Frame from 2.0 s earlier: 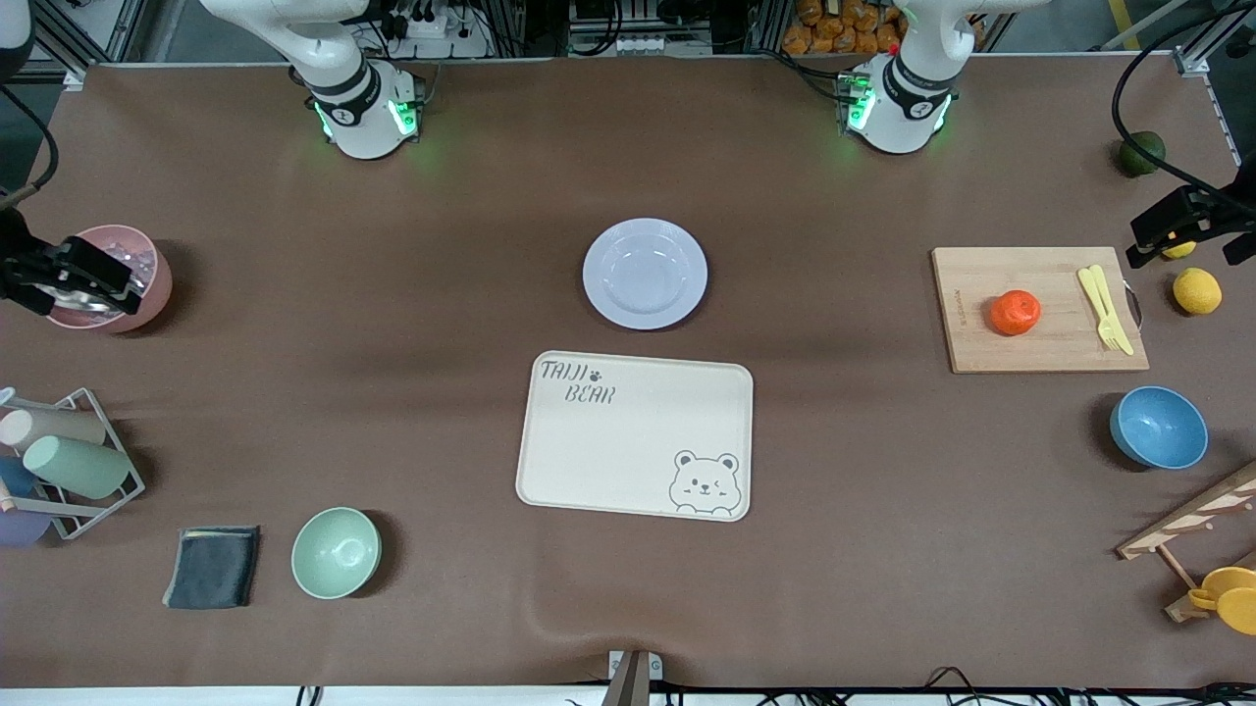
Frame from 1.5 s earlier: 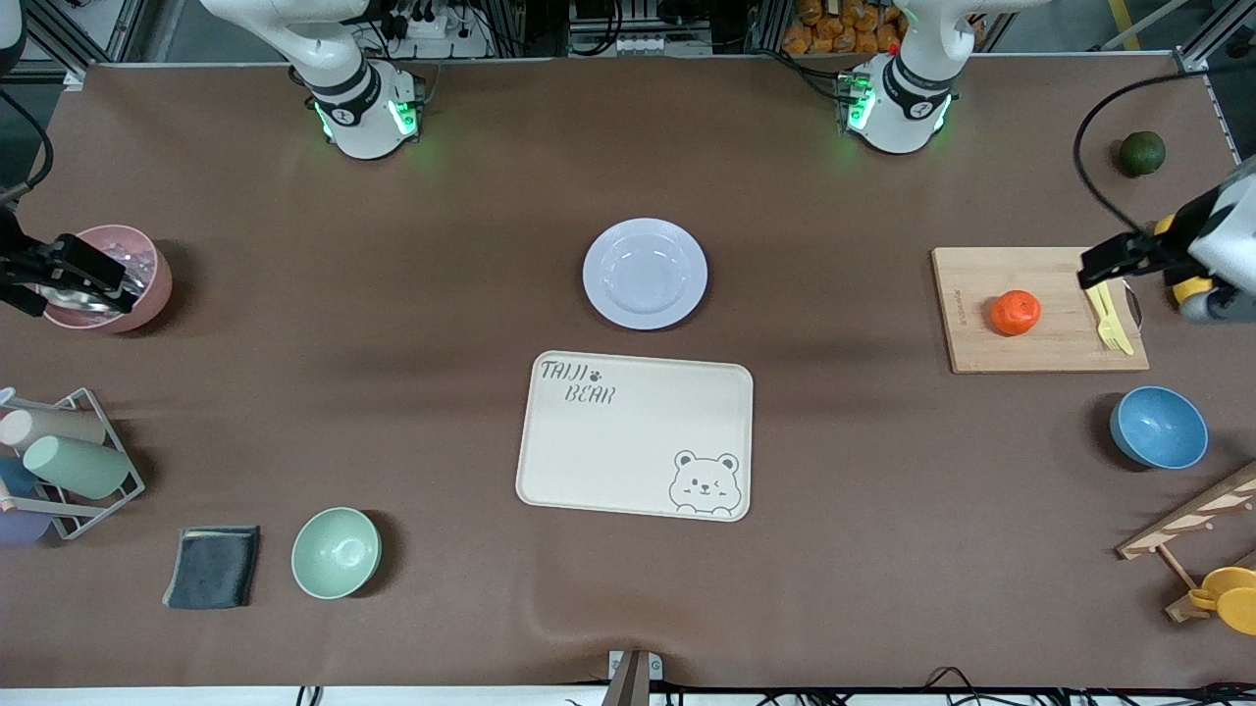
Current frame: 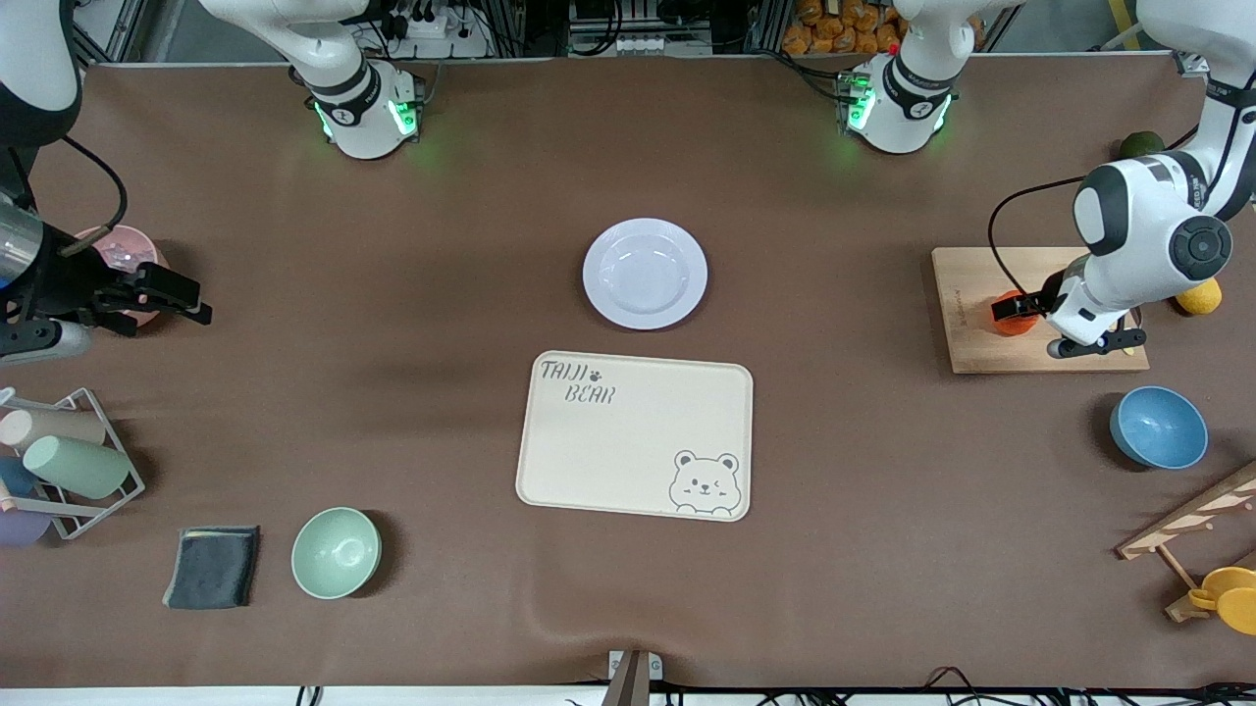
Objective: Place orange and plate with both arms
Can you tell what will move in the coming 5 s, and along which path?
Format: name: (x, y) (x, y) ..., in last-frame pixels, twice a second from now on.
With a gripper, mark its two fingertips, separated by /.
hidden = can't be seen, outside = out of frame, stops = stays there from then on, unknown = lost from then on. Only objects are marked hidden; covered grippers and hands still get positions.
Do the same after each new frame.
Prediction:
orange: (1015, 312) (1012, 312) (1012, 313) (961, 314) (879, 314) (798, 314) hidden hidden hidden hidden (648, 282)
robot's left gripper: (999, 316)/(1049, 307) (992, 321)/(1042, 314) (995, 321)/(1031, 315) (1001, 336)/(1040, 333) (906, 344)/(947, 341) (781, 327)/(818, 318) (700, 312)/(735, 298) (652, 296)/(683, 279) (635, 286)/(665, 268) (636, 307)/(678, 281) (726, 326)/(775, 294)
robot's right gripper: (140, 327)/(208, 316) (184, 313)/(240, 300) (236, 310)/(287, 295) (294, 321)/(333, 310) (340, 315)/(369, 309) (347, 317)/(375, 312) (353, 323)/(379, 319) (356, 325)/(382, 322) (384, 321)/(409, 319) (427, 323)/(447, 319) (463, 333)/(478, 323)

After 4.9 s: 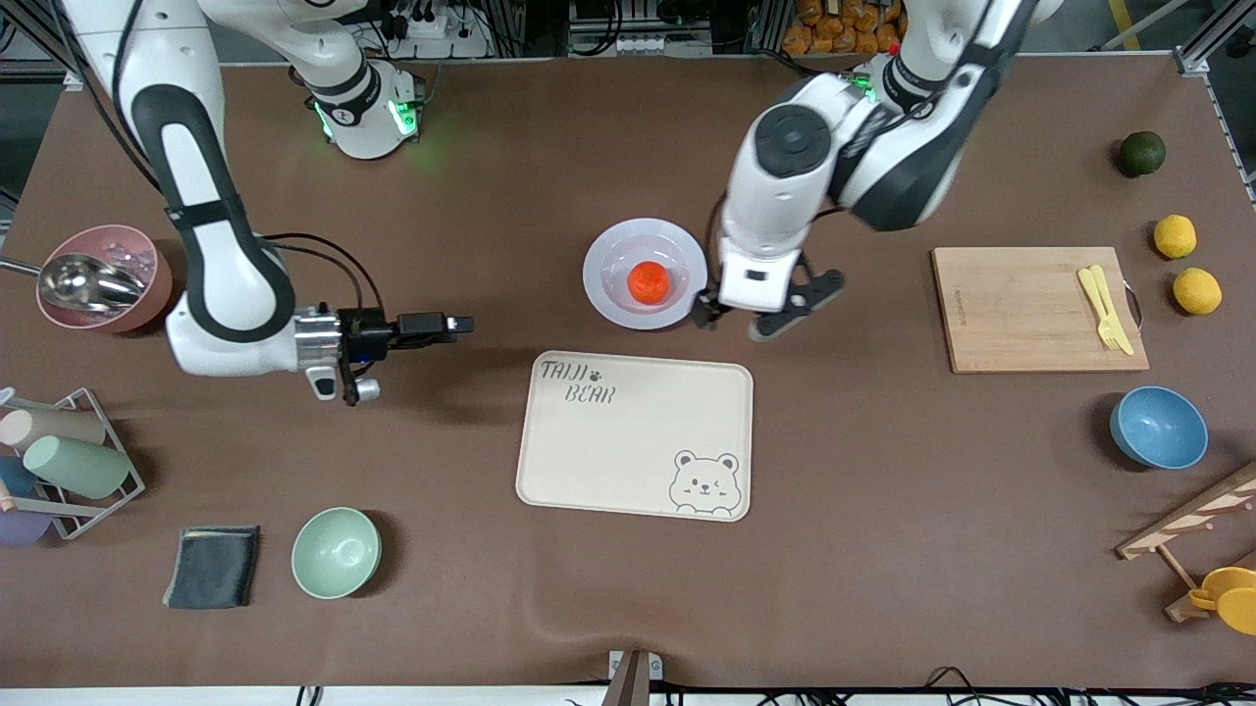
orange: (648, 282) (648, 282) (648, 282) (648, 282) (648, 282) (648, 282) (648, 283) (656, 294) (668, 299) (665, 319) (661, 366)
white plate: (646, 273) (646, 273) (646, 273) (646, 273) (646, 273) (646, 273) (646, 273) (651, 279) (660, 281) (655, 300) (652, 346)
robot's left gripper: (707, 323)/(756, 291) (874, 321)/(936, 291) (988, 312)/(1065, 296) (1073, 277)/(1152, 267) (1082, 267)/(1163, 259) (1077, 267)/(1158, 260) (1077, 268)/(1157, 261) (1085, 270)/(1165, 261) (1084, 271)/(1163, 263) (1076, 276)/(1156, 268) (1076, 278)/(1155, 270)
robot's right gripper: (455, 334)/(471, 324) (510, 327)/(529, 314) (535, 310)/(556, 298) (560, 303)/(580, 290) (578, 296)/(598, 284) (587, 294)/(603, 284) (595, 297)/(601, 293) (604, 297)/(606, 296) (612, 305)/(613, 304) (607, 313)/(607, 313) (598, 362)/(598, 362)

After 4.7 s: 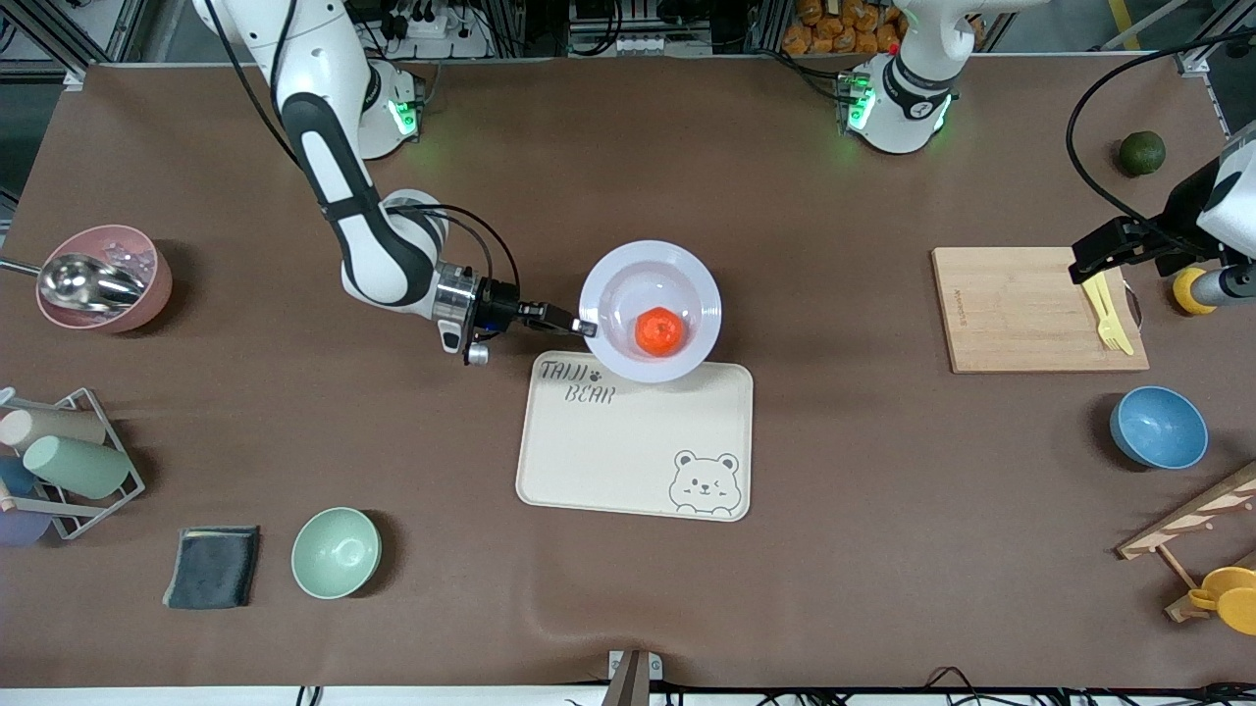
orange: (659, 331) (661, 391) (657, 426) stops
white plate: (650, 312) (653, 372) (649, 407) (646, 418) stops
robot's right gripper: (597, 331)/(597, 331) (596, 391)/(596, 390) (592, 426)/(592, 426) (593, 428)/(594, 428) (589, 432)/(596, 429) (574, 427)/(593, 425) (551, 425)/(576, 428) (460, 426)/(484, 429) (329, 418)/(362, 413) (223, 386)/(274, 381) (121, 317)/(186, 311)

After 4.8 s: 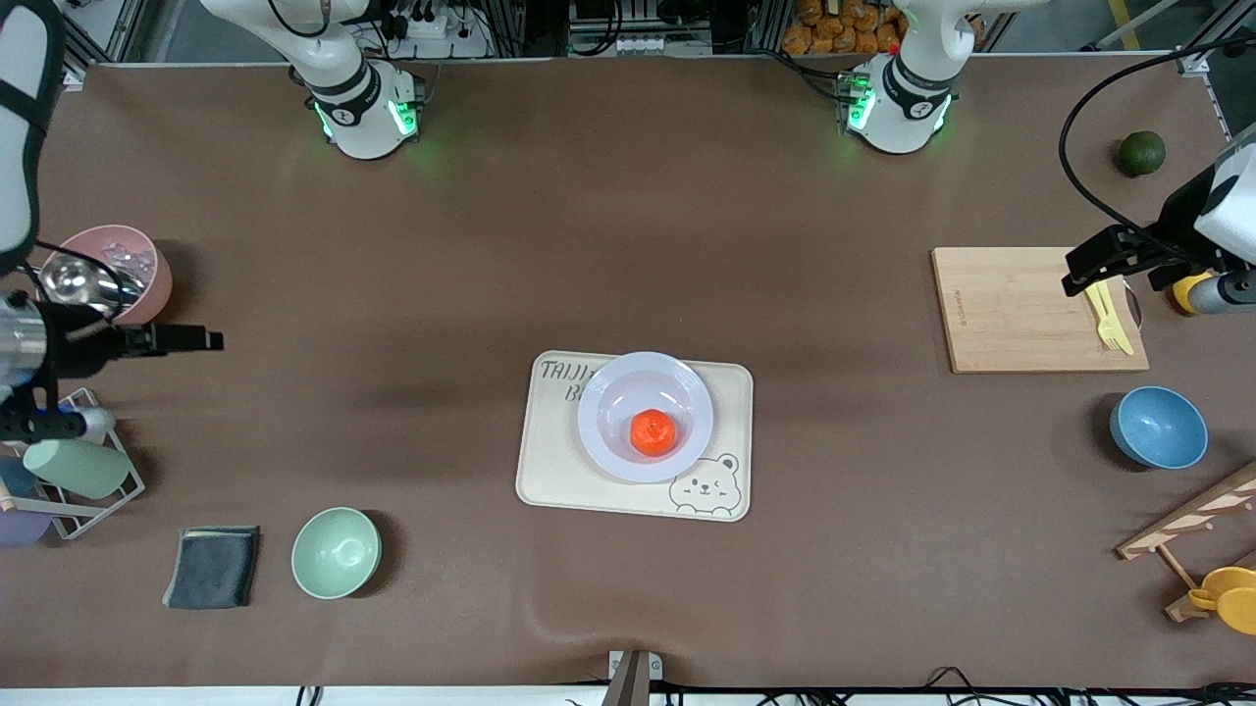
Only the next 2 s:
robot's right gripper: (161, 347)/(220, 342) (83, 288)/(155, 282) (125, 306)/(192, 300) (68, 304)/(144, 301) (51, 303)/(128, 300)

